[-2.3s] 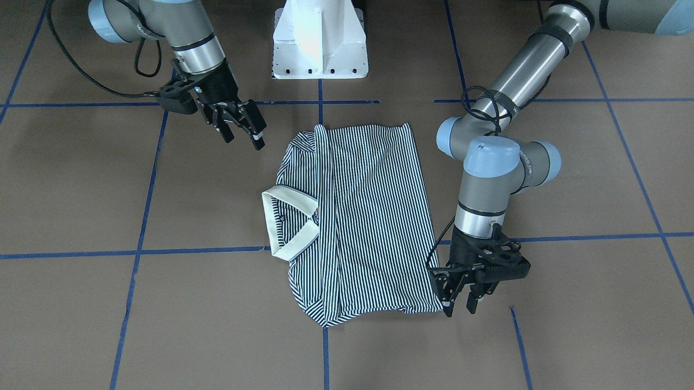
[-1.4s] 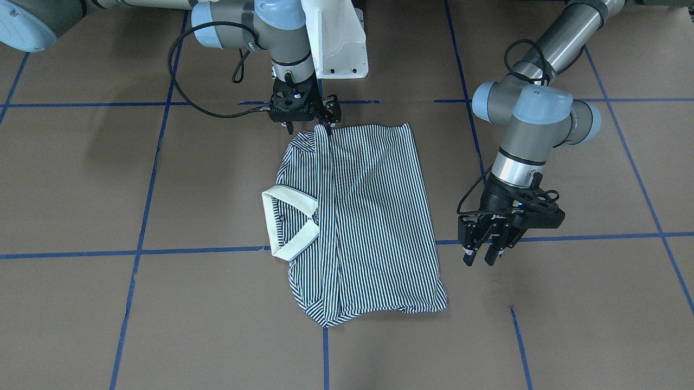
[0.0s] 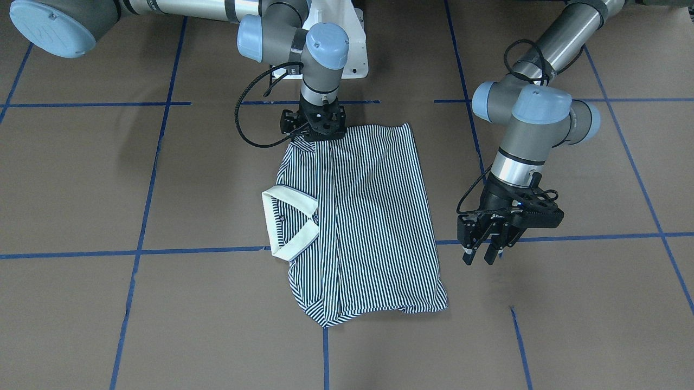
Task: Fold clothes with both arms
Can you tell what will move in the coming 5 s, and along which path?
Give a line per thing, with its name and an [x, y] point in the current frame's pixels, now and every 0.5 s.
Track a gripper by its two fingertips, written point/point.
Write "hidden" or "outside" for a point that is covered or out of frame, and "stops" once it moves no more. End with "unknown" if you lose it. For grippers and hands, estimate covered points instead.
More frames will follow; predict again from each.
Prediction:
robot's right gripper: [317, 135]/[284, 138] [282, 141]/[247, 146] [292, 146]/[255, 152] [321, 160]/[285, 167] [329, 158]/[293, 165] [328, 161]/[294, 168] [311, 170]/[276, 176] [275, 172]/[238, 179] [300, 173]/[262, 181] [335, 186]/[297, 191] [335, 194]/[299, 198]

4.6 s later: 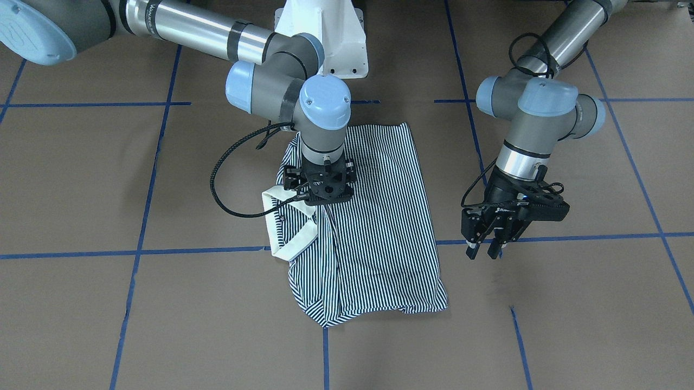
robot's left gripper: [490, 260]/[470, 260] [490, 260]/[470, 260] [490, 259]/[469, 259] [489, 259]/[469, 258] [485, 255]/[464, 254] [481, 251]/[460, 249] stops
robot's right gripper: [338, 189]/[300, 193] [334, 195]/[297, 199] [320, 203]/[283, 208] [277, 222]/[238, 228] [290, 208]/[249, 213] [312, 156]/[277, 150] [315, 144]/[294, 135] [308, 150]/[289, 139] [305, 151]/[287, 141] [306, 150]/[290, 141] [299, 146]/[298, 146]

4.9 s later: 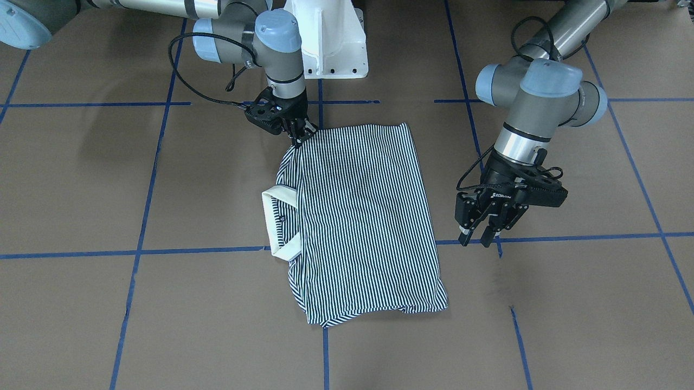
striped shirt with white collar: [358, 223] [357, 222] [356, 220] [353, 215] stops
robot's left gripper: [483, 248]/[462, 247] [478, 242]/[458, 241] [425, 180]/[407, 180] [407, 137]/[391, 138] [410, 128]/[395, 130] [410, 126]/[395, 127] [411, 125]/[396, 127] [407, 125]/[400, 126] [399, 121]/[399, 121] [392, 106]/[391, 106] [405, 152]/[405, 152]
robot's right gripper: [299, 147]/[297, 146] [300, 144]/[299, 143] [298, 133]/[298, 133] [298, 129]/[297, 129] [299, 129]/[298, 128] [296, 129]/[295, 129] [295, 130]/[295, 129] [296, 129]/[295, 129] [297, 127]/[296, 127] [287, 117]/[286, 117] [290, 162]/[289, 161]

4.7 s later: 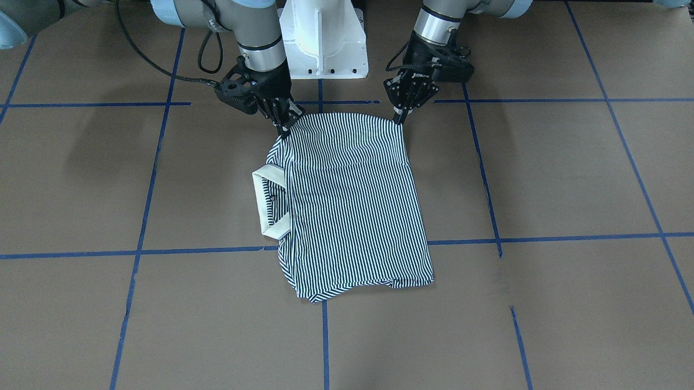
striped shirt with white collar: [348, 205] [351, 218] [354, 231] [357, 243] stops
robot's left gripper: [396, 123]/[396, 123] [412, 178]/[412, 178] [426, 235]/[426, 235] [436, 267]/[435, 267] [450, 280]/[434, 283] [420, 261]/[411, 262] [389, 239]/[388, 239] [386, 247]/[385, 247] [396, 283]/[395, 283] [428, 334]/[427, 334] [473, 340]/[473, 340]
robot's right gripper: [286, 134]/[285, 133] [299, 192]/[298, 192] [301, 241]/[300, 241] [304, 270]/[302, 269] [297, 297]/[277, 283] [317, 268]/[282, 250] [317, 235]/[302, 229] [307, 234]/[307, 234] [307, 247]/[307, 247] [312, 257]/[312, 257] [320, 254]/[320, 254]

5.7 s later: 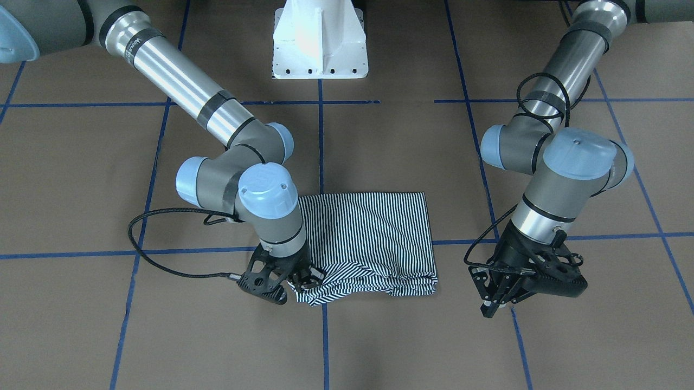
robot's left gripper: [487, 315]/[487, 315] [504, 308]/[503, 308] [578, 311]/[577, 311] outside outside outside outside outside outside outside outside
robot's right gripper: [294, 301]/[294, 301] [257, 339]/[257, 339] [132, 343]/[132, 343] outside outside outside outside outside outside outside outside

